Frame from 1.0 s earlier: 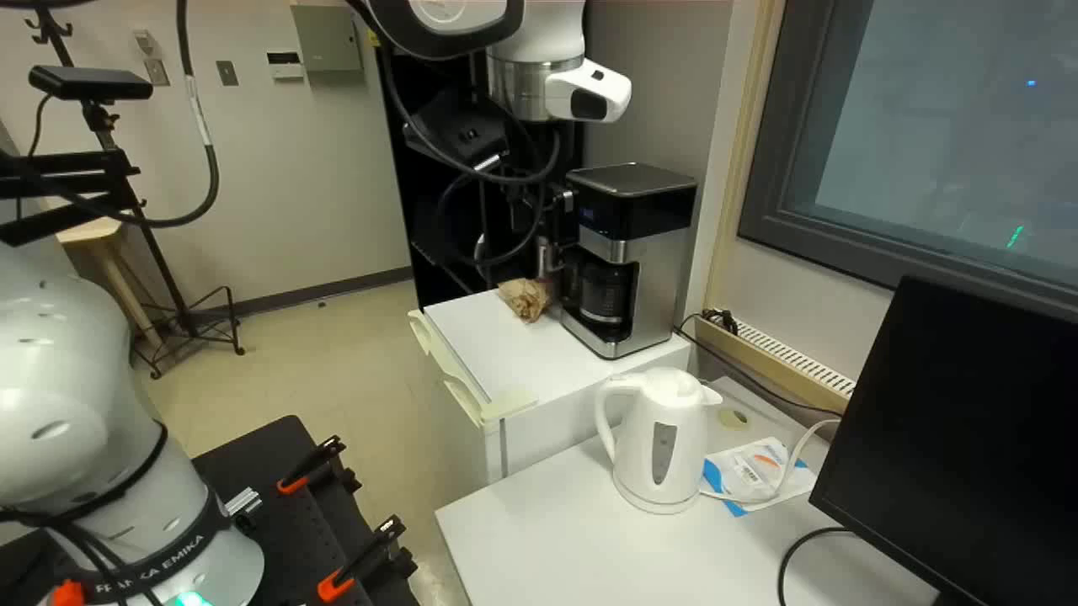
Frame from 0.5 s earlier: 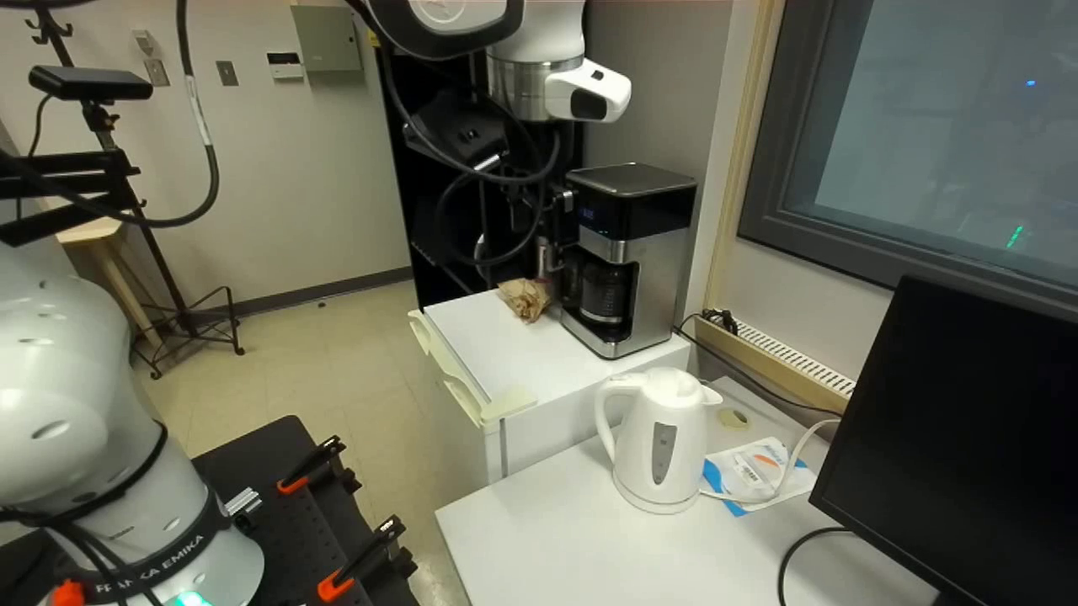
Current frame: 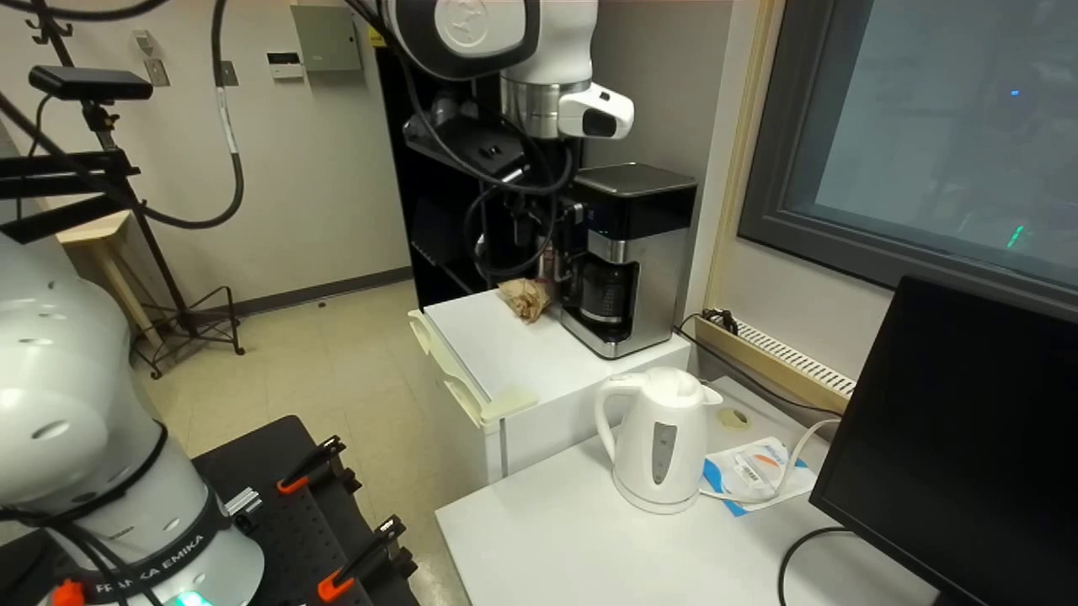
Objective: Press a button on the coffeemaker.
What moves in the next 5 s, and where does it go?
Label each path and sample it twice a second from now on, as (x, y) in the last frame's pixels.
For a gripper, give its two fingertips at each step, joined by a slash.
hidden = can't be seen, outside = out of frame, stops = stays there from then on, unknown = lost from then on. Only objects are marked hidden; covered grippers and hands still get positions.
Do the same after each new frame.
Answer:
gripper: (563, 278)/(527, 247) (600, 292)/(557, 277) (609, 289)/(591, 288) (604, 273)/(604, 273) (600, 257)/(599, 257) (598, 248)/(597, 248) (599, 249)/(598, 249) (599, 252)/(598, 252) (592, 273)/(592, 273) (575, 284)/(575, 284) (558, 289)/(557, 289)

